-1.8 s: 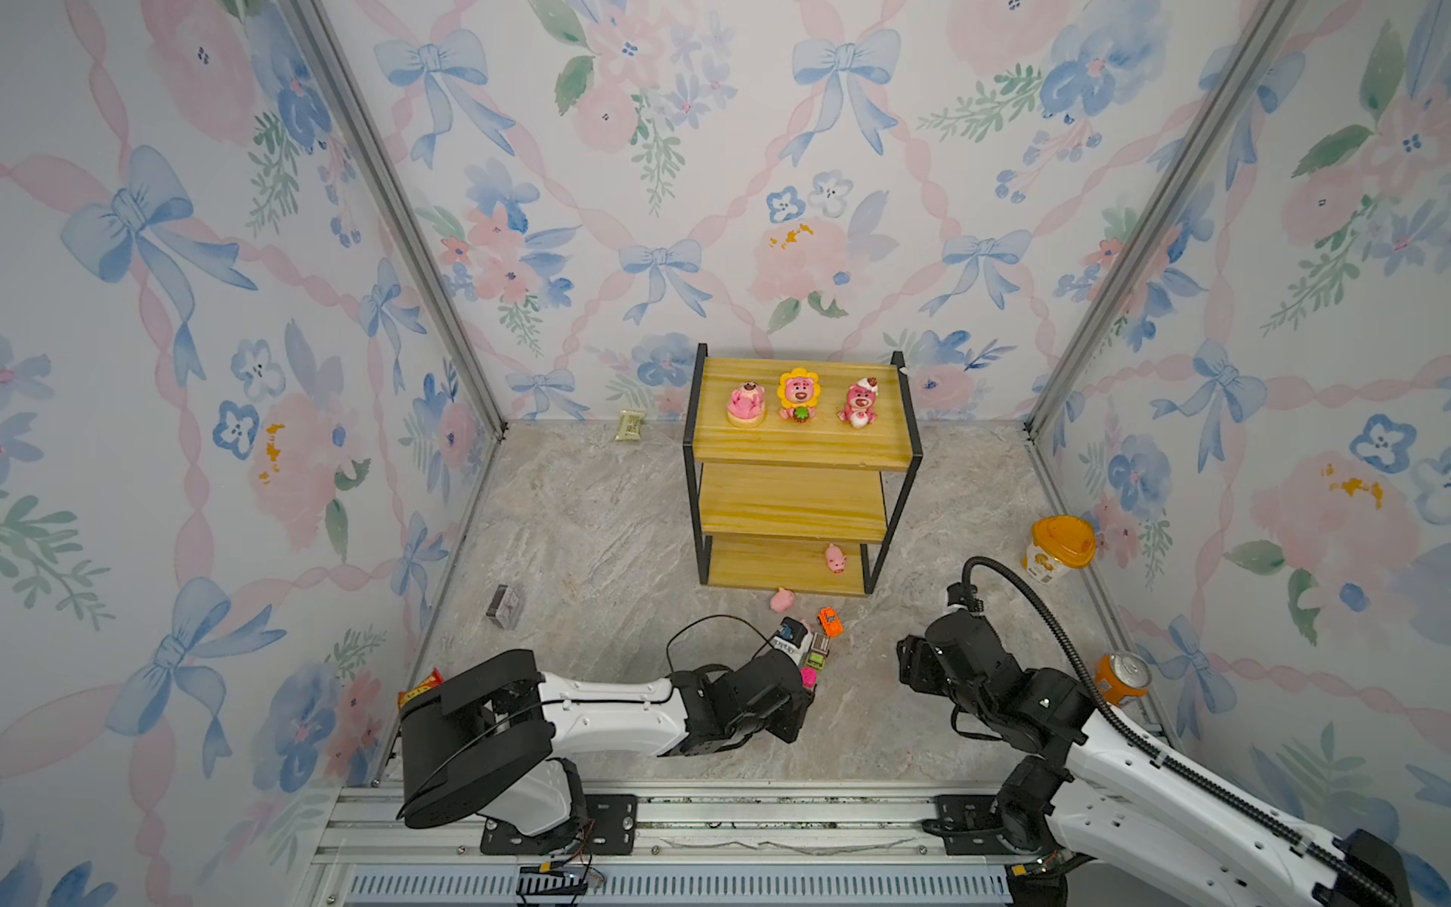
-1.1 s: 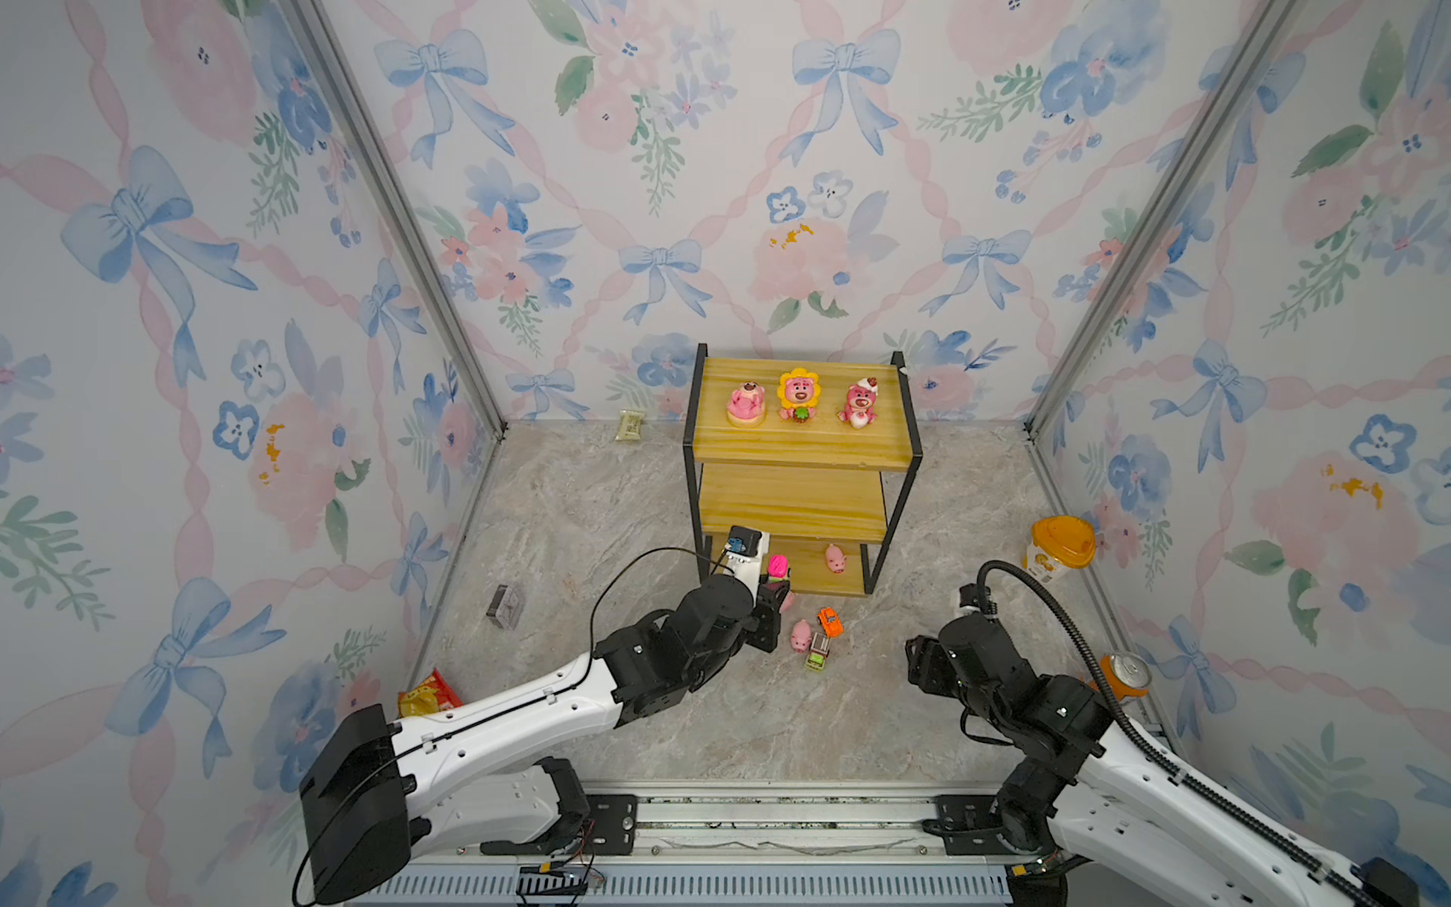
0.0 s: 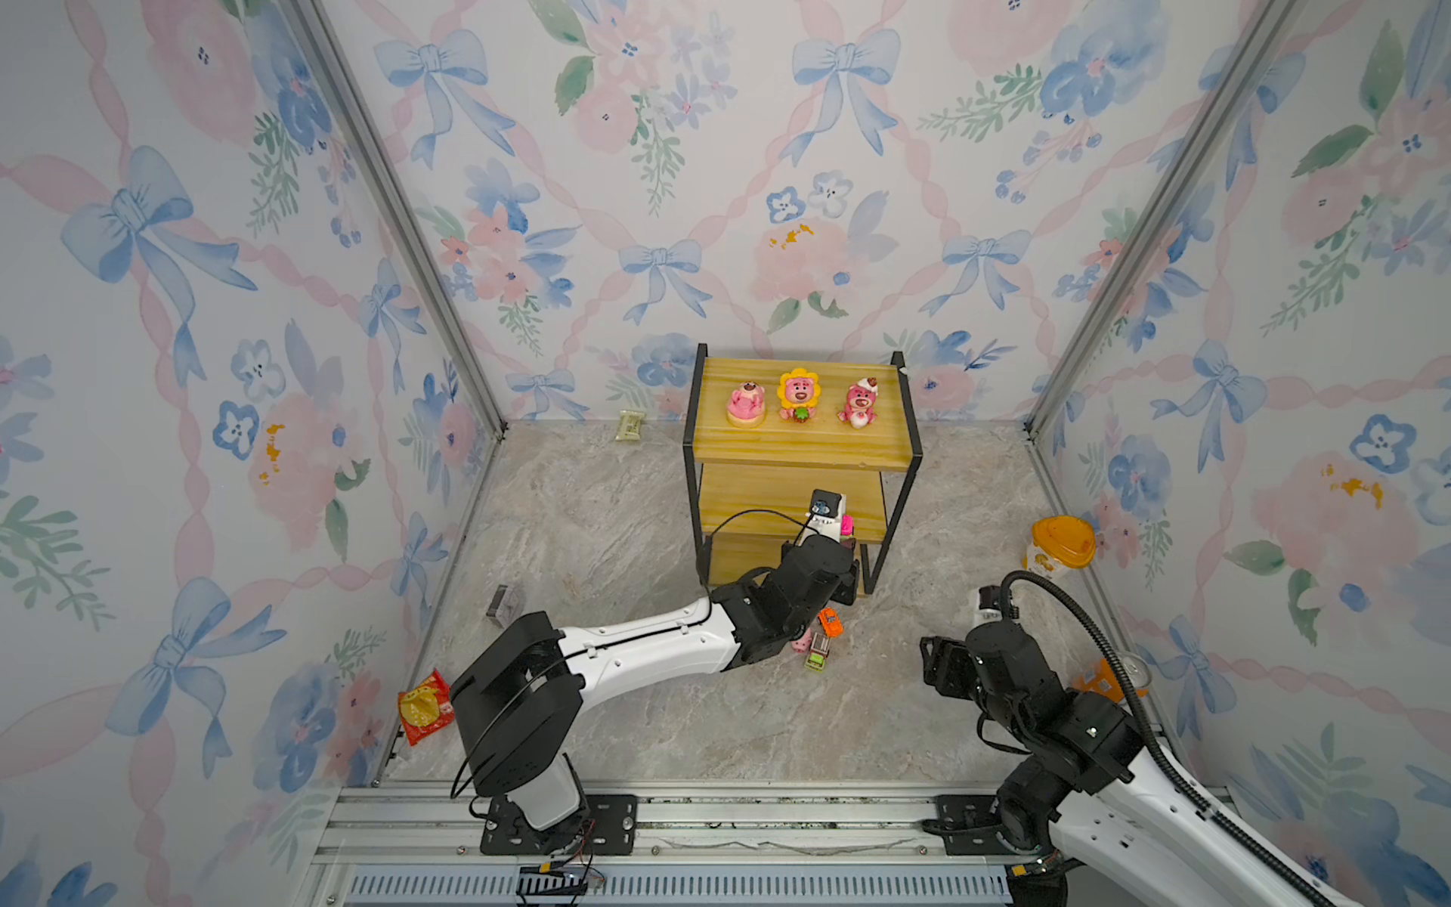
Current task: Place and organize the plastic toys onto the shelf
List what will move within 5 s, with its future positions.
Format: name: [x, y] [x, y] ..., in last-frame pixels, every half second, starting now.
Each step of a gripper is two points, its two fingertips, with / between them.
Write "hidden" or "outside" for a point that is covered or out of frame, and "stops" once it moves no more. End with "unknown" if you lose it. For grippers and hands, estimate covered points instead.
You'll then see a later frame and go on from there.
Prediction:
robot's left gripper: [836, 538]/[850, 542] [851, 530]/[865, 534] [849, 525]/[863, 527] [851, 516]/[866, 518] [854, 515]/[868, 517] [852, 513]/[867, 515] [848, 511]/[862, 513] stops

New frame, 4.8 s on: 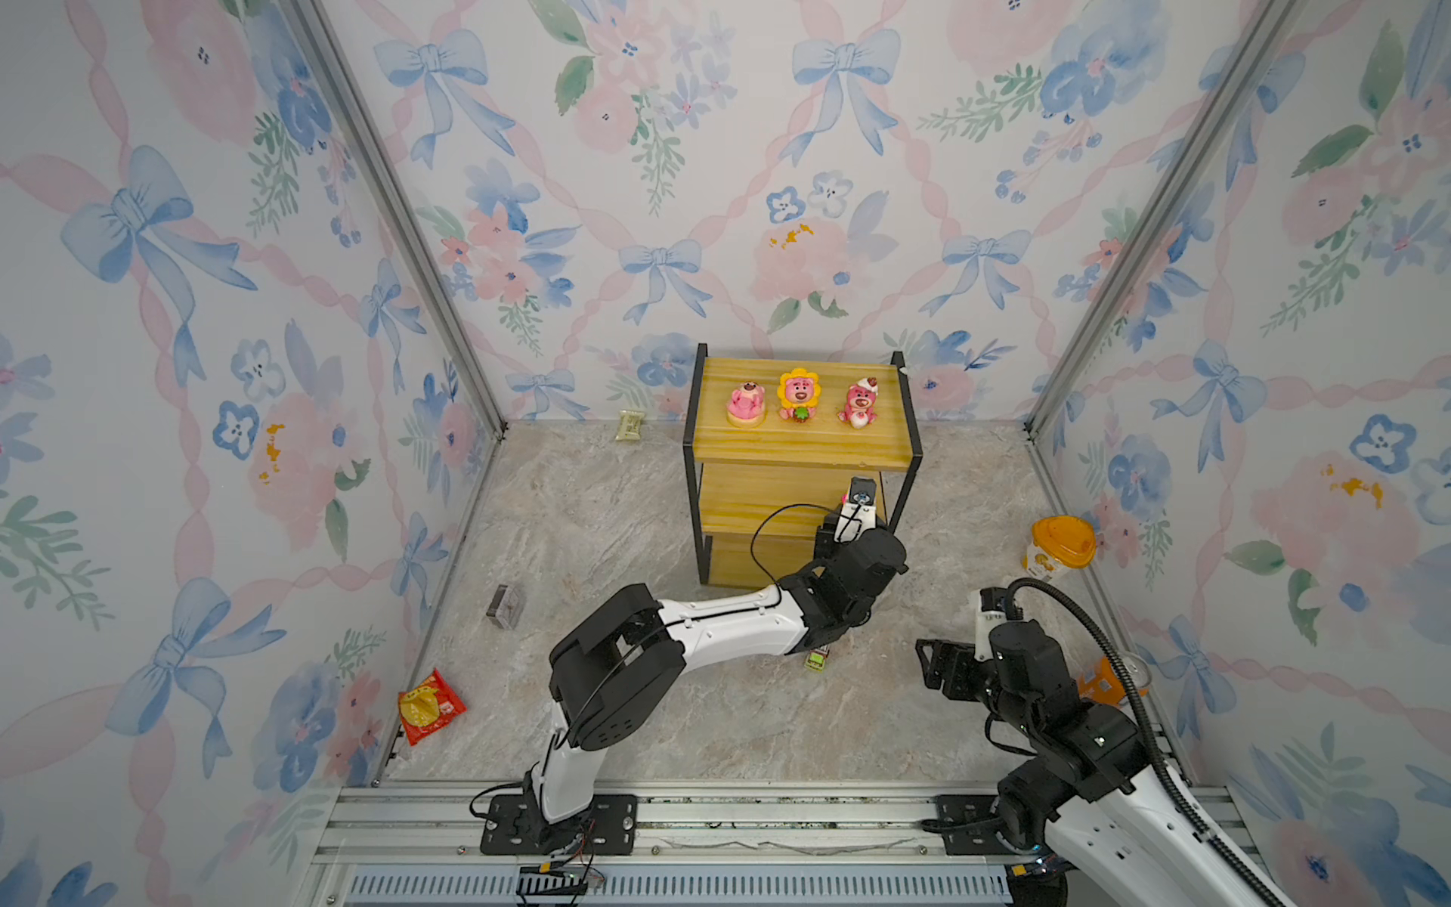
robot's left gripper: [843, 506]/[871, 510] [839, 507]/[872, 512] [834, 507]/[871, 514] [831, 511]/[871, 519] [823, 532]/[867, 543] [811, 571]/[857, 589] [776, 620]/[818, 639] [779, 646]/[815, 662] [809, 655]/[841, 671] [807, 648]/[838, 662] [805, 648]/[830, 659]
robot's right gripper: [918, 644]/[964, 649] [916, 644]/[965, 649] [916, 644]/[965, 649] [916, 644]/[966, 649] [916, 642]/[966, 648] [920, 646]/[968, 654] [916, 656]/[959, 668] [897, 663]/[945, 672] [901, 653]/[949, 662] stops

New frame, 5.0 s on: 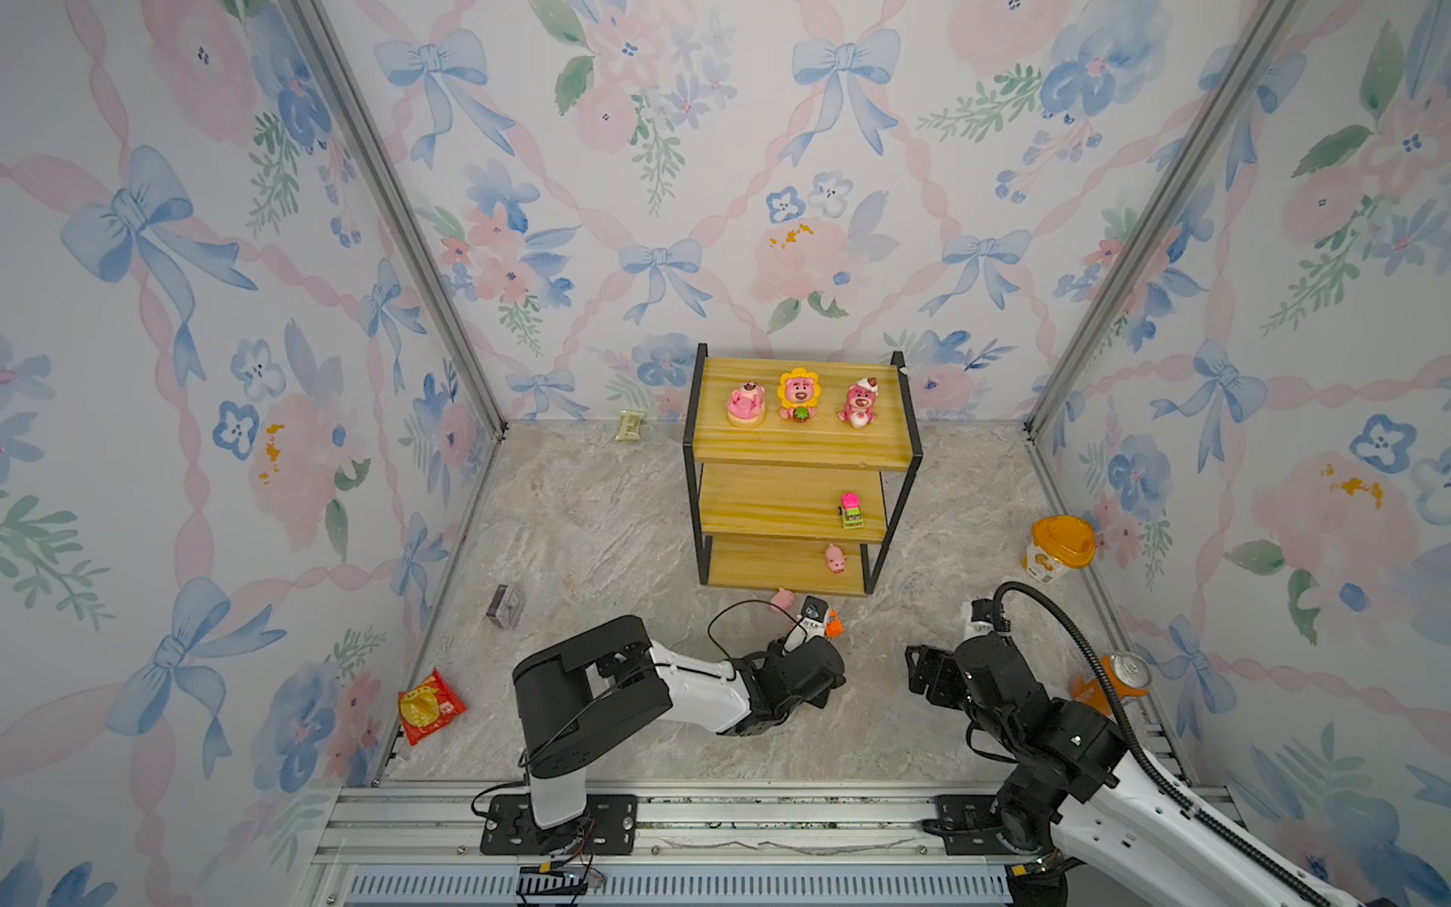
robot's left gripper: [805, 648]/[830, 659] [808, 651]/[827, 659] [808, 646]/[826, 654] [791, 594]/[812, 602] [755, 606]/[787, 616] [742, 628]/[775, 636] [730, 646]/[763, 653] [716, 653]/[752, 659] [700, 657]/[738, 660] [685, 664]/[724, 665] [675, 666]/[715, 665]
robot's right gripper: [907, 652]/[956, 662] [908, 653]/[957, 663] [909, 653]/[958, 664] [909, 653]/[958, 663] [910, 652]/[960, 663] [892, 650]/[941, 658] [843, 656]/[888, 650] [794, 654]/[835, 636] [755, 658]/[783, 630] [747, 672]/[758, 638] [751, 669]/[757, 637]

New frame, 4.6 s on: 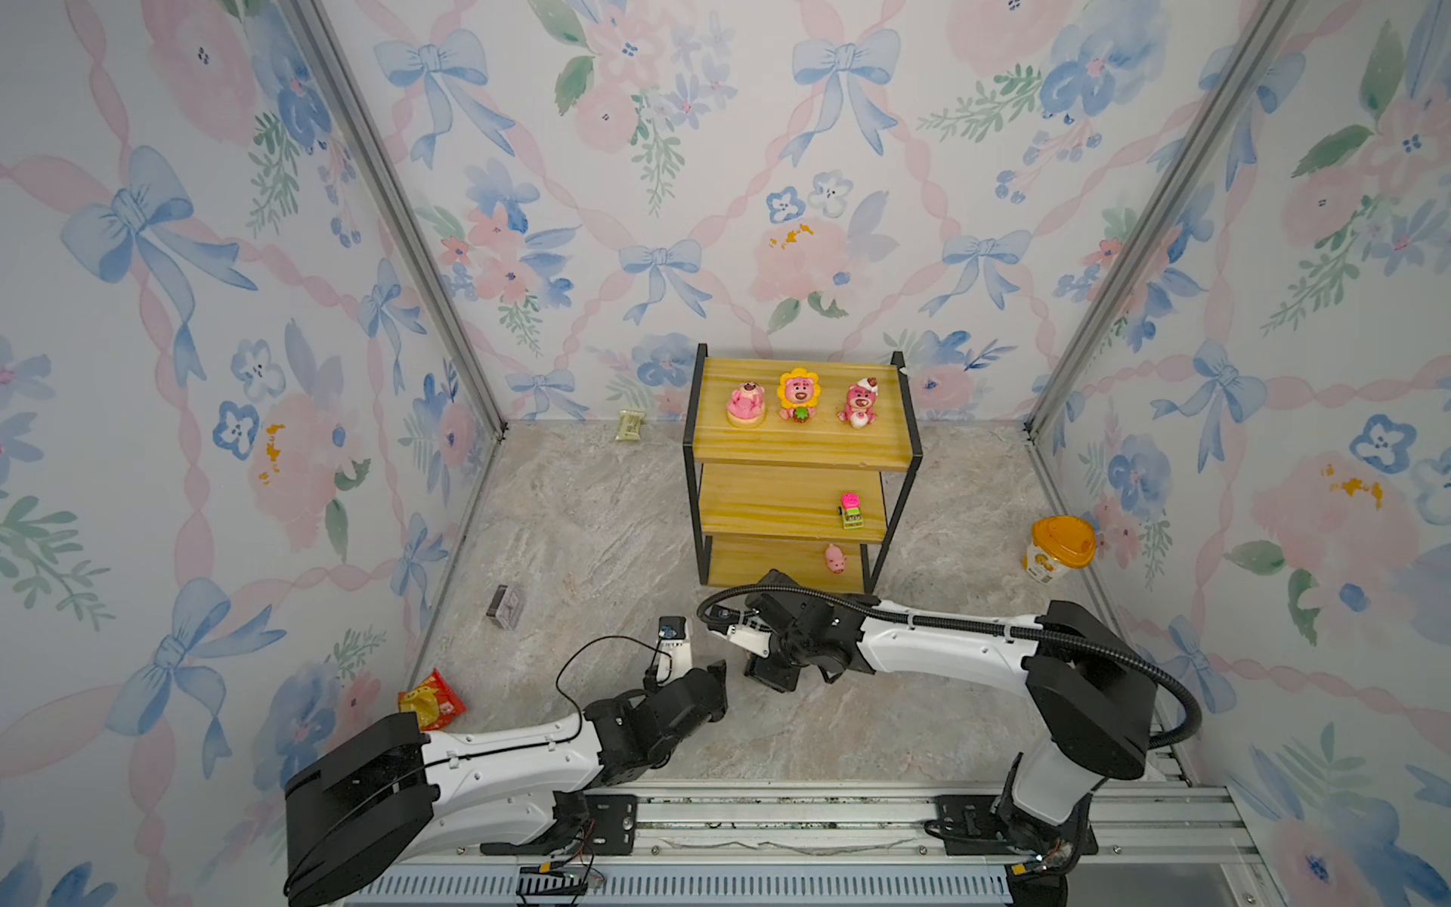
green and grey toy truck: hidden hidden hidden hidden hidden hidden hidden [750, 649] [751, 650] [754, 648] [746, 590]
robot's right gripper: [747, 673]/[757, 639] [750, 667]/[756, 635] [747, 654]/[753, 624] [753, 654]/[756, 636] [747, 667]/[755, 641] [753, 675]/[763, 649] [751, 674]/[762, 650] [743, 670]/[756, 648] [746, 667]/[755, 653] [750, 674]/[758, 659] [742, 593]/[753, 578]

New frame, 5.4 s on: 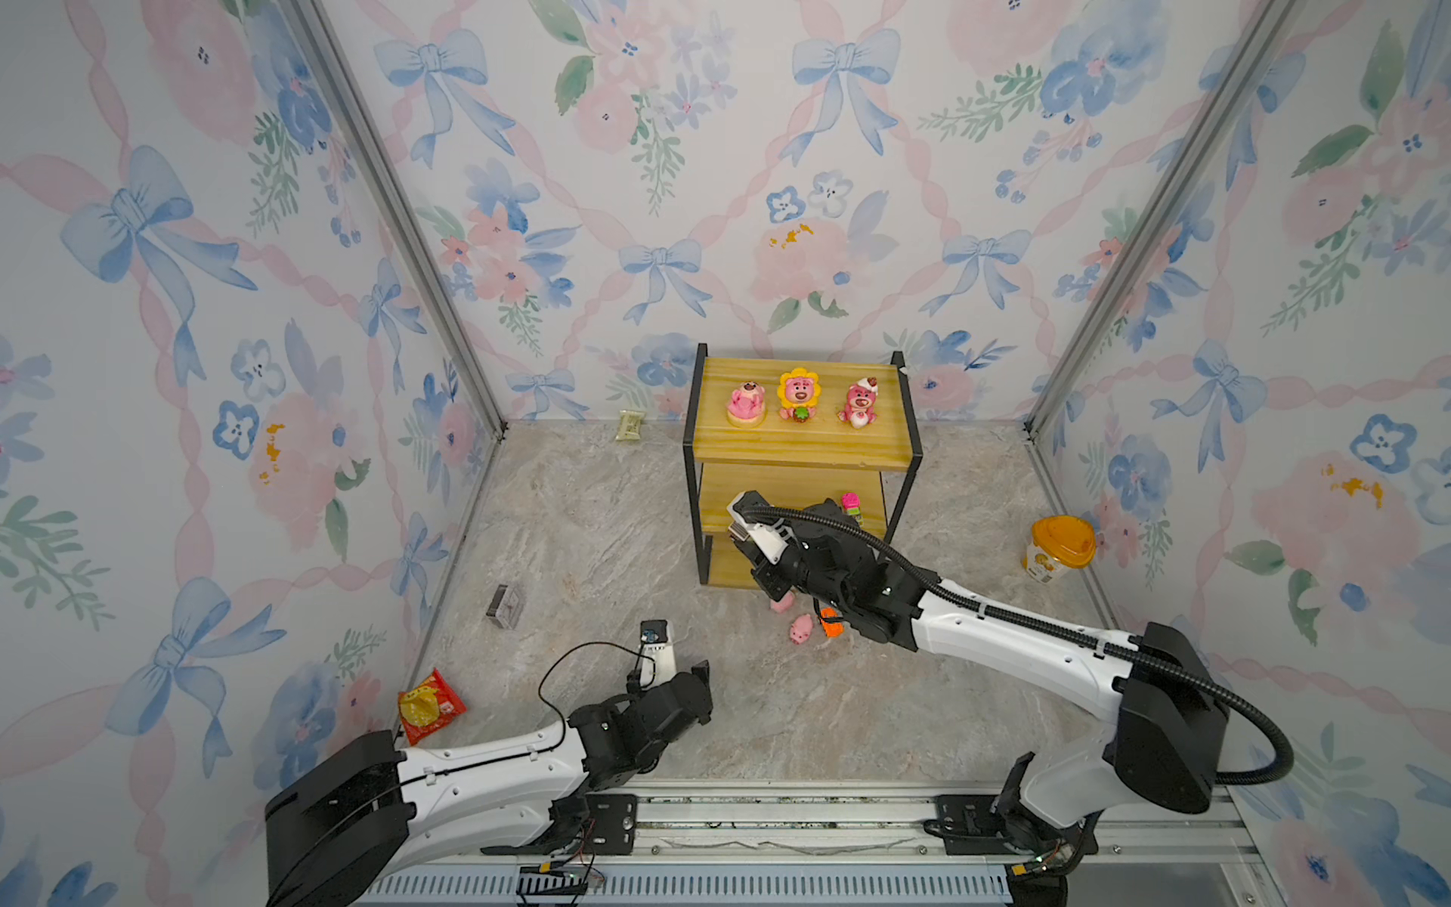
robot's right gripper: [739, 541]/[751, 527] [732, 524]/[746, 511] [728, 515]/[743, 504] [724, 504]/[739, 494] [730, 500]/[744, 490] [731, 497]/[747, 486] [726, 500]/[756, 480] [738, 519]/[772, 495] [787, 588]/[825, 562] [831, 630]/[868, 618] [826, 634]/[860, 623]

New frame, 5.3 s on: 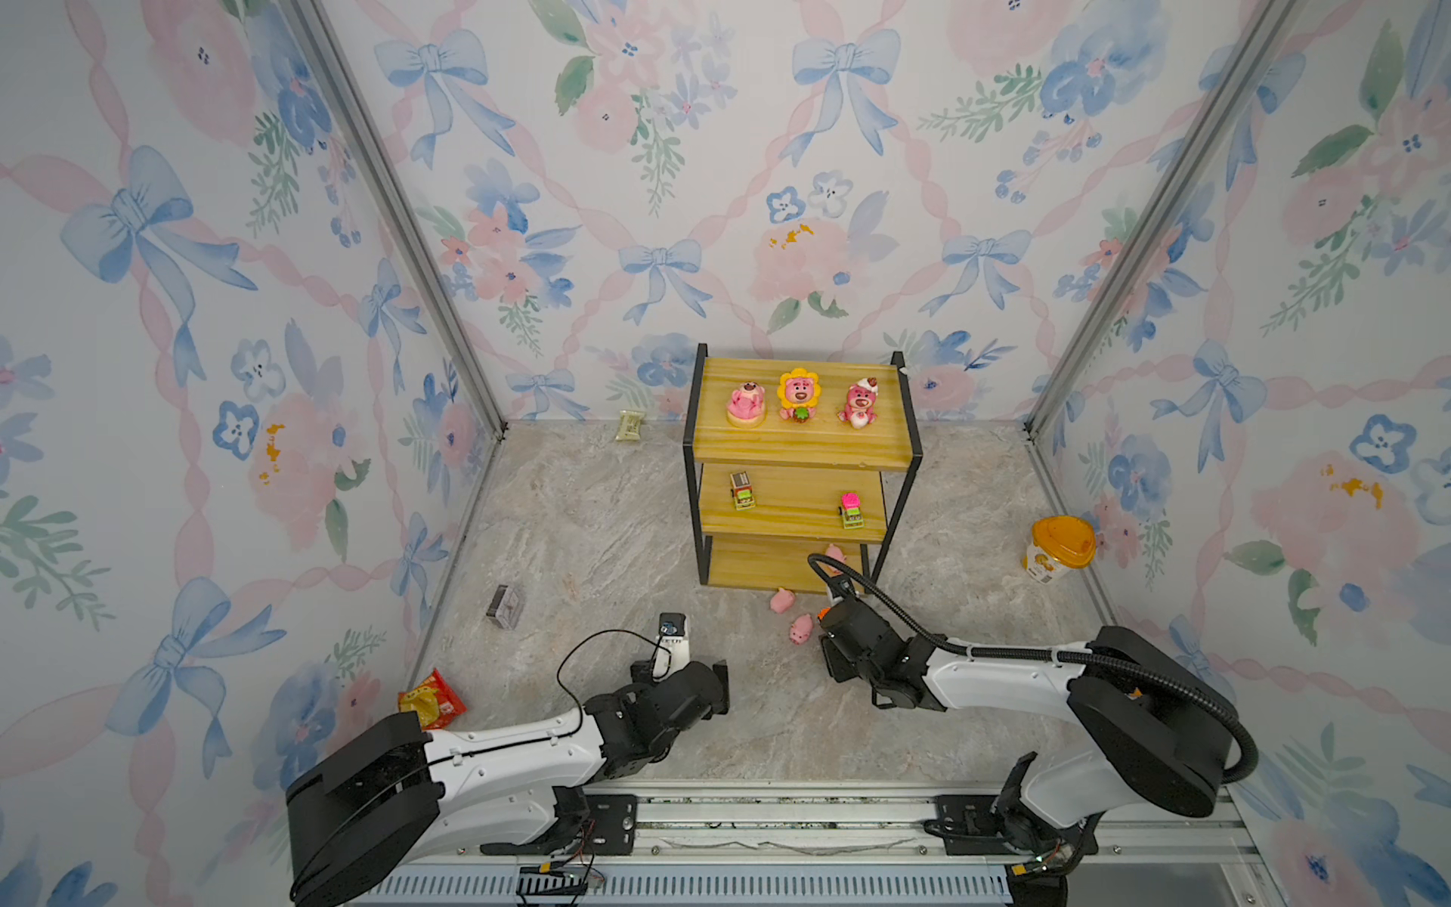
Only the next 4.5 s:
orange toy truck: [830, 621] hidden [828, 624] [824, 601] [816, 570] [795, 530] [790, 507] stops
robot's right gripper: [826, 639]/[859, 628] [819, 630]/[845, 622] [821, 633]/[836, 628] [823, 620]/[837, 614] [806, 577]/[820, 567] [791, 538]/[806, 529] [784, 515]/[799, 507] stops

